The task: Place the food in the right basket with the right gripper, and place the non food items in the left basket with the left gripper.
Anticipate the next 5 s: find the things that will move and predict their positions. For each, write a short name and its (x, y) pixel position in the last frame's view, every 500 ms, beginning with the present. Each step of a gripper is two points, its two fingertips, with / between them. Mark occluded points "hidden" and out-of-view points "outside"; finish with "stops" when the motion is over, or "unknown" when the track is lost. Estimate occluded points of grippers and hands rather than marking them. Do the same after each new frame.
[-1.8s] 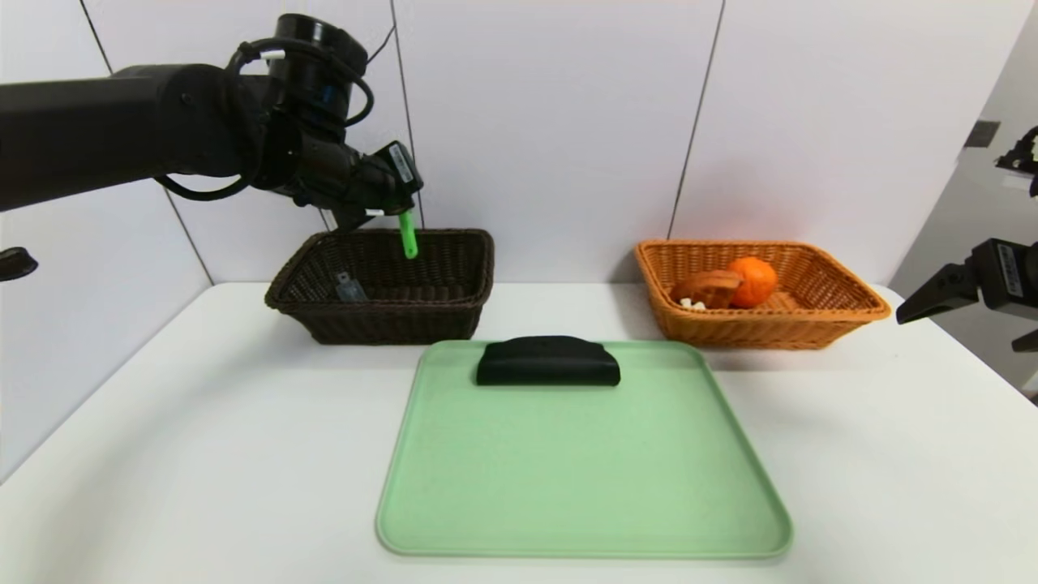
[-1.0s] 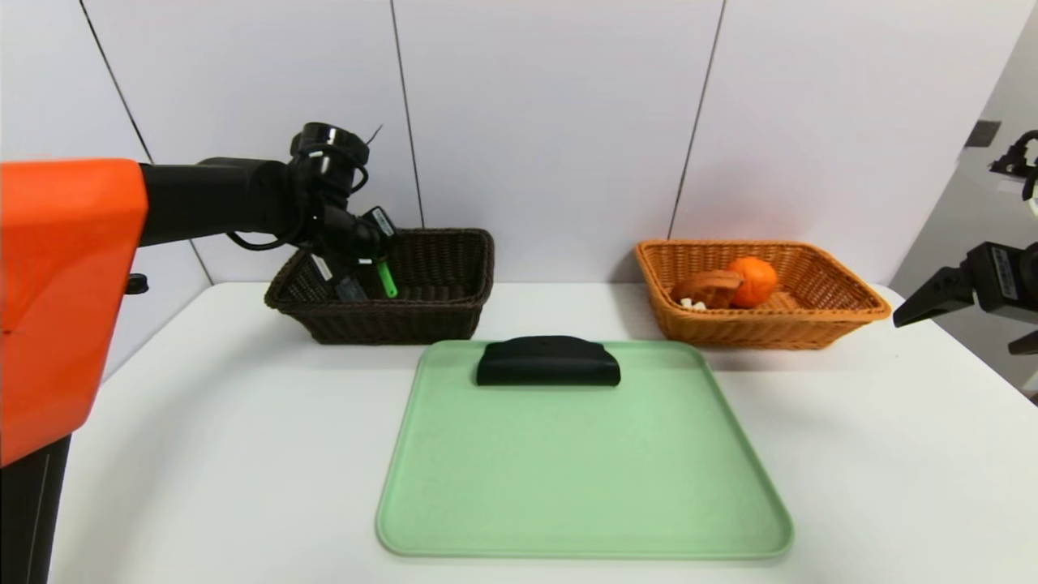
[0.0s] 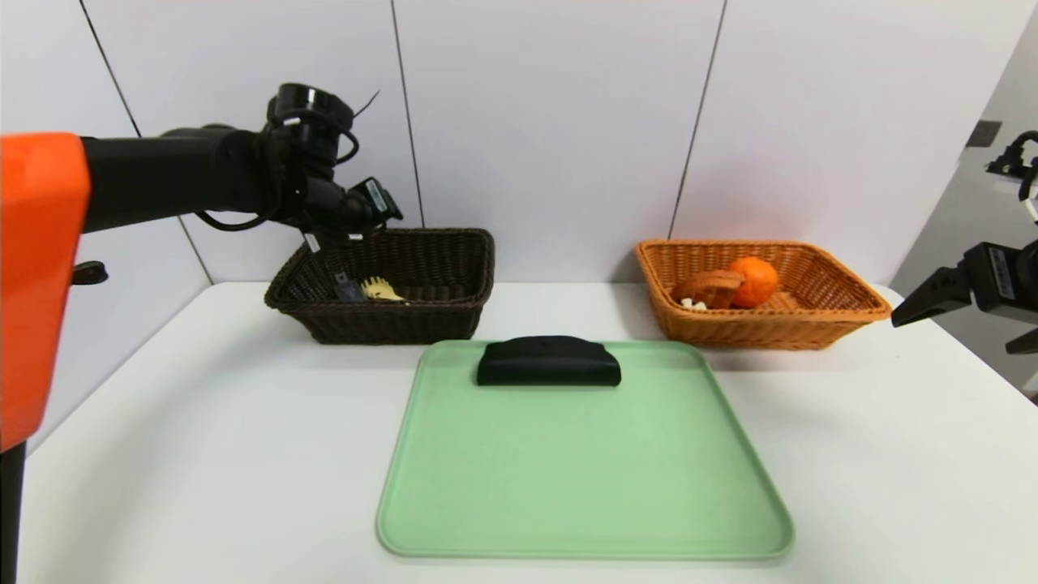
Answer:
robot's left gripper: (355, 244)/(399, 217) (409, 183)/(477, 175) (506, 219)/(563, 238) (529, 283)/(564, 332) (529, 309)/(556, 364) (537, 328)/(559, 385) (536, 327)/(556, 384) (538, 328)/(559, 386) (554, 333)/(575, 393) (560, 346)/(569, 372) (576, 345)/(581, 357)
robot's right gripper: (899, 324)/(1007, 346) (899, 319)/(1007, 343) (896, 309)/(1002, 338) (880, 313)/(981, 344) (868, 324)/(962, 356) (866, 318)/(958, 351) stops

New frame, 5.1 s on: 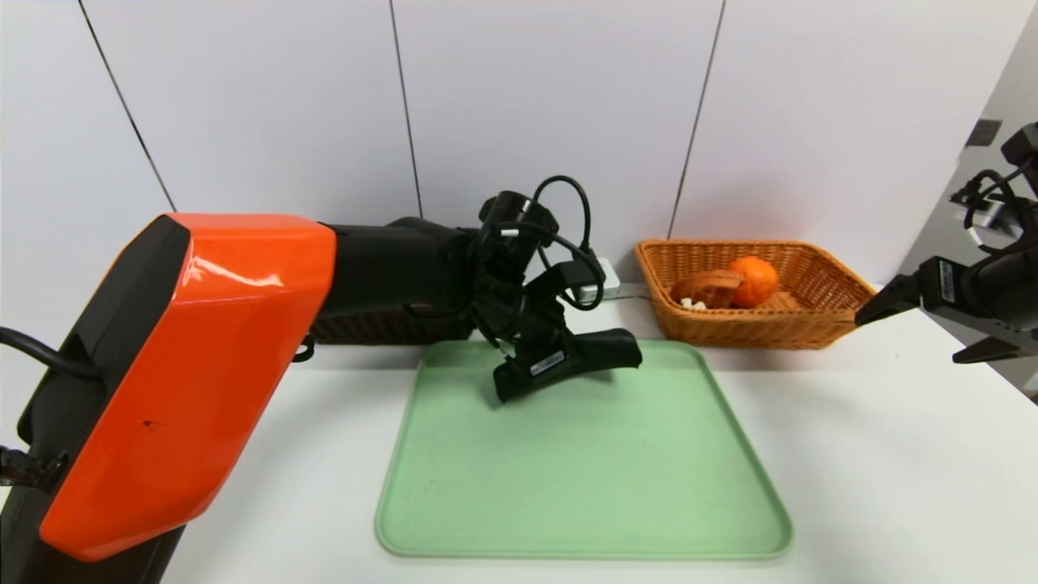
black glasses case: (566, 360) (588, 276) (454, 156) (407, 185) (369, 213) (388, 230) (394, 243) (394, 252) stops
robot's left gripper: (581, 341)/(586, 353) (588, 244)/(597, 251) (428, 147)/(439, 148) (348, 190)/(358, 189) (360, 207)/(370, 206) (378, 220)/(387, 219) (379, 225)/(399, 223) (362, 209)/(410, 204) (322, 168)/(398, 156) (180, 210)/(297, 204) outside
robot's right gripper: (862, 324)/(953, 356) (861, 327)/(953, 359) (858, 329)/(949, 360) (856, 332)/(947, 363) (857, 333)/(948, 364) (857, 331)/(948, 362) (855, 332)/(946, 363) (858, 329)/(950, 360) (874, 315)/(969, 345) (921, 306)/(1024, 320) outside

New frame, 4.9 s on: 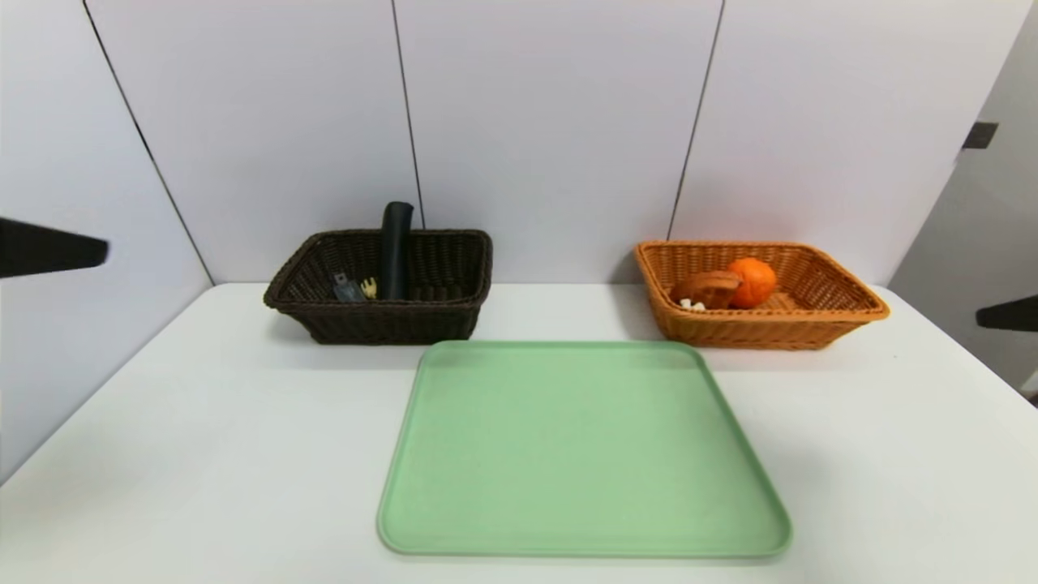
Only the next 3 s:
robot's left gripper: outside/(69, 251) outside outside outside outside outside outside
robot's right gripper: (999, 325)/outside outside outside outside (974, 464)/outside outside outside

